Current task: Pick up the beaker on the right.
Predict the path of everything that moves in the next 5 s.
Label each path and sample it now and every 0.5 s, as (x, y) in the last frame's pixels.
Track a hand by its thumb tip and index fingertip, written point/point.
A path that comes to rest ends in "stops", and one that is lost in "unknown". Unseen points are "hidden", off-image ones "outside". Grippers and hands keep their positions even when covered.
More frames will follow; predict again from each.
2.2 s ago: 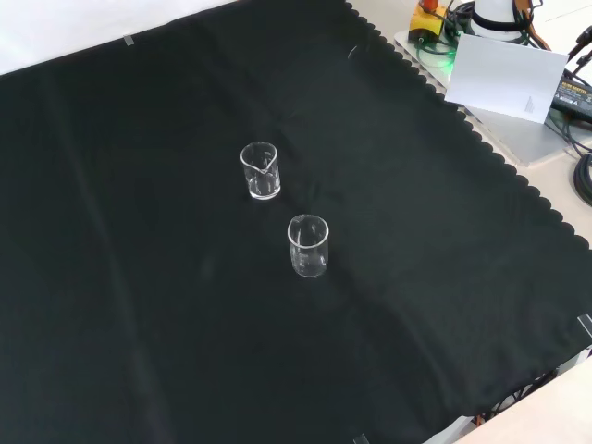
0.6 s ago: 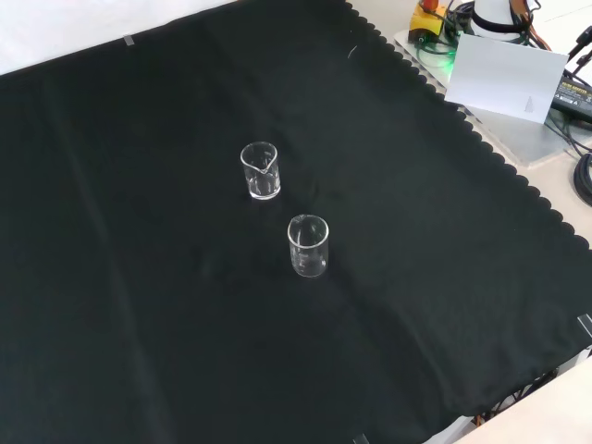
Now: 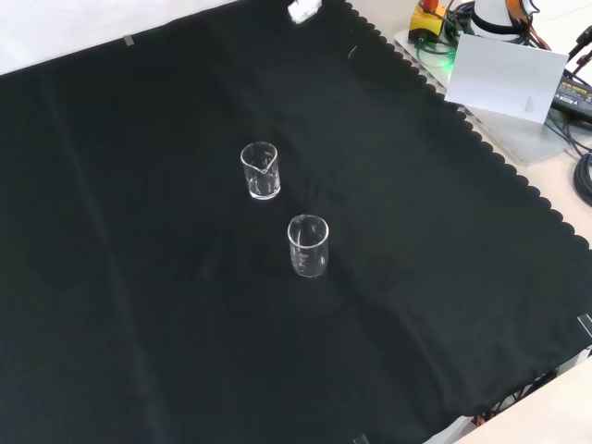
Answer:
white robot hand: (294, 19)/(222, 0) (290, 48)/(220, 35) (286, 75)/(219, 68) (284, 91)/(218, 88) (284, 104)/(219, 105) (285, 114)/(221, 120) (283, 122)/(220, 130) (286, 133)/(225, 144) (287, 140)/(226, 155) (286, 145)/(225, 162) (288, 151)/(228, 169)

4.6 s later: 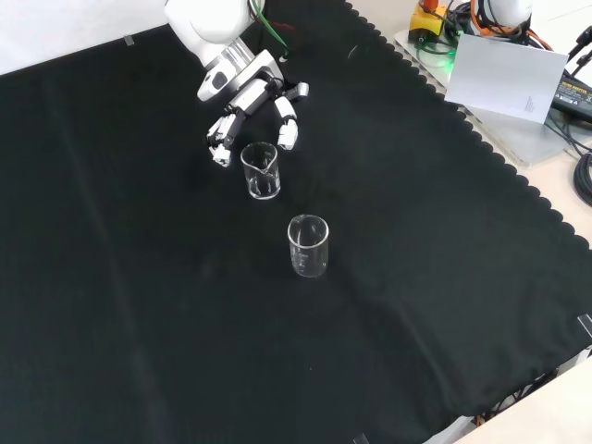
clear glass beaker: (261, 171) (261, 171) (261, 171) (261, 171) (261, 171) (260, 171) (260, 171) (262, 173) (265, 174) (267, 178) (275, 171)
white robot hand: (286, 146)/(225, 164) (289, 153)/(228, 170) (289, 157)/(229, 174) (289, 160)/(229, 177) (287, 159)/(229, 177) (286, 159)/(228, 177) (285, 159)/(228, 178) (288, 165)/(230, 182) (290, 171)/(232, 187) (290, 179)/(250, 191) (295, 180)/(258, 190)

